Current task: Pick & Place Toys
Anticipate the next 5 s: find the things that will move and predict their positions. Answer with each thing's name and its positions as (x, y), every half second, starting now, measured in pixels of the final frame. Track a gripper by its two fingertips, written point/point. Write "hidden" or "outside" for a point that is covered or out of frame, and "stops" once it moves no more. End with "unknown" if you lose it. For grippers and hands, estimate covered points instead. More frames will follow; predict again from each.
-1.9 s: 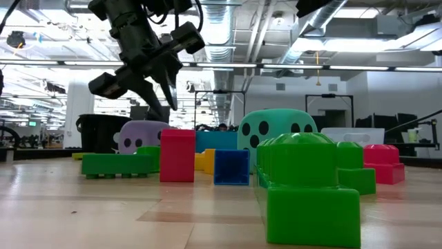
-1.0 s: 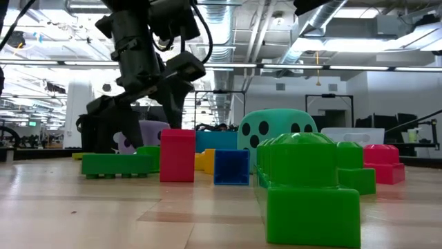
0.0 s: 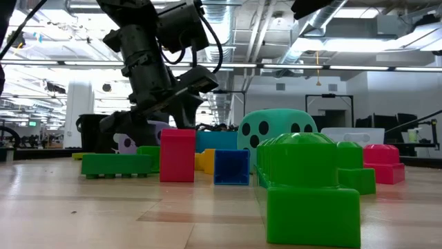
dark green studded brick: (117, 165) (116, 165) (115, 166) (112, 167) (111, 167) (111, 167) (115, 165) (120, 162) (129, 152) (146, 119) (169, 72)
bright green block: (158, 160) (153, 159) (149, 157) (147, 160) (146, 160) (146, 160) (147, 160) (150, 160) (155, 153) (167, 125) (182, 81)
robot's left gripper: (162, 165)/(189, 152) (156, 166)/(179, 154) (154, 159)/(175, 147) (191, 89)/(192, 89) (150, 78)/(154, 61) (132, 141)/(130, 124) (151, 146)/(150, 125) (145, 175)/(143, 162) (150, 172)/(150, 166) (158, 145)/(160, 134) (179, 84)/(184, 69)
robot's right gripper: (292, 12)/(295, 19) (292, 12)/(295, 19) (292, 12)/(295, 19) (293, 12)/(295, 19) (292, 4)/(298, 16) outside/(302, 17) stops

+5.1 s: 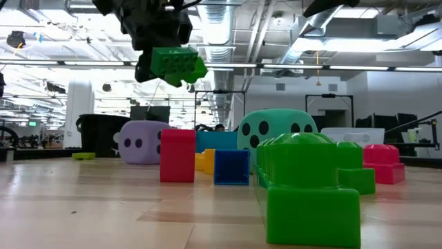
dark green studded brick: (174, 62) (139, 128) (127, 158) (125, 166) stops
bright green block: (185, 71) (162, 131) (155, 159) (156, 160) (158, 160) (159, 160) (158, 160) (157, 160) (157, 154) (159, 137) (184, 84)
robot's left gripper: (179, 84)/(184, 70) (156, 145)/(156, 135) (150, 172)/(148, 164) (150, 173)/(150, 161) (155, 157)/(158, 139) (164, 151)/(171, 135) (165, 150)/(172, 132) (168, 162)/(174, 146) (166, 169)/(172, 158) (166, 168)/(168, 160) (195, 95)/(199, 79)

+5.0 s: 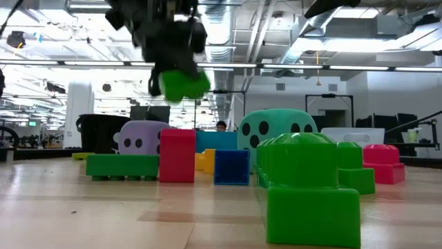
bright green block: (184, 84) (206, 51) hidden hidden hidden hidden hidden hidden hidden hidden hidden
robot's left gripper: (195, 95)/(199, 79) (223, 45)/(227, 30) outside (236, 3)/outside (231, 27)/(235, 7) (230, 30)/(234, 11) (231, 28)/(234, 9) (229, 32)/(233, 15) (232, 24)/(235, 2) (234, 14)/outside (234, 13)/outside
robot's right gripper: outside/(305, 18) outside/(298, 7) outside (287, 0)/(297, 12) outside/(296, 18) (267, 20)/(286, 37) (260, 32)/(278, 47) (319, 3)/(323, 26) (393, 39)/(344, 54) (410, 110)/(353, 117) (427, 173)/(362, 171)

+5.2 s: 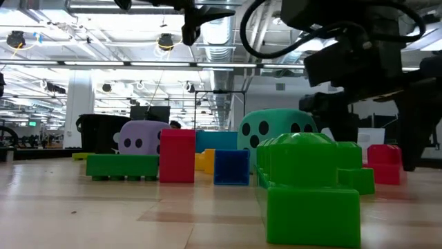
red studded block: (383, 165) (378, 164) (358, 119) (338, 60) (349, 53) (355, 81) (351, 112) (356, 132) (355, 146) (355, 152) (355, 152)
robot's left gripper: (234, 11)/outside (234, 11)/outside (234, 15)/outside (229, 32)/(233, 13) (229, 34)/(234, 15) (229, 28)/(234, 12) (229, 29)/(235, 11) (229, 29)/(235, 11) (228, 30)/(234, 12) (226, 36)/(232, 19) (223, 45)/(229, 30)
robot's right gripper: (408, 173)/(352, 169) (374, 169)/(356, 168) (347, 132)/(338, 135) (312, 31)/(315, 38) (350, 55)/(357, 55) (339, 68)/(346, 68) (341, 110)/(348, 110) (342, 132)/(345, 132) (338, 128)/(344, 130) (312, 82)/(319, 90) (294, 102)/(305, 109)

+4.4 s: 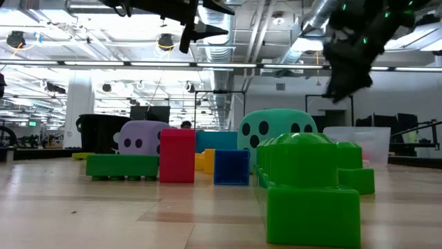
robot's left gripper: (227, 33)/(233, 16) (224, 41)/(230, 25) (217, 59)/(224, 45) (218, 56)/(225, 42) (220, 51)/(227, 36) stops
robot's right gripper: (321, 94)/(329, 101) (297, 92)/(306, 99) (292, 126)/(304, 131) (296, 152)/(312, 155) (294, 151)/(315, 156) (296, 151)/(318, 155) (298, 151)/(319, 155) (295, 150)/(315, 154) (295, 165)/(316, 167) (287, 154)/(300, 157) (291, 136)/(304, 139)

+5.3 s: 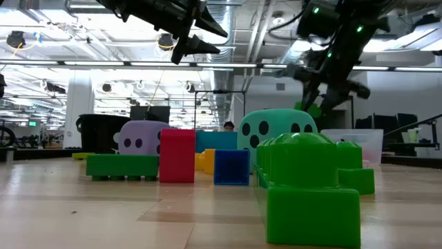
small green brick: (308, 110) (338, 91) (341, 114) (345, 137) (347, 147) stops
robot's left gripper: (220, 51)/(227, 37) (220, 51)/(227, 37) (219, 52)/(226, 37) (219, 52)/(226, 38) (217, 56)/(224, 42) (193, 83)/(193, 76) (184, 92)/(178, 87) (181, 138)/(171, 137) (182, 144)/(171, 144) (194, 136)/(184, 137) (192, 138)/(180, 140)
robot's right gripper: (303, 112)/(316, 115) (334, 95)/(346, 97) (338, 102)/(352, 103) (324, 100)/(338, 103) (281, 46)/(284, 60) (276, 56)/(280, 71) (261, 60)/(265, 76) (262, 45)/(265, 58) (266, 45)/(270, 60) (268, 49)/(272, 64) (268, 50)/(272, 65)

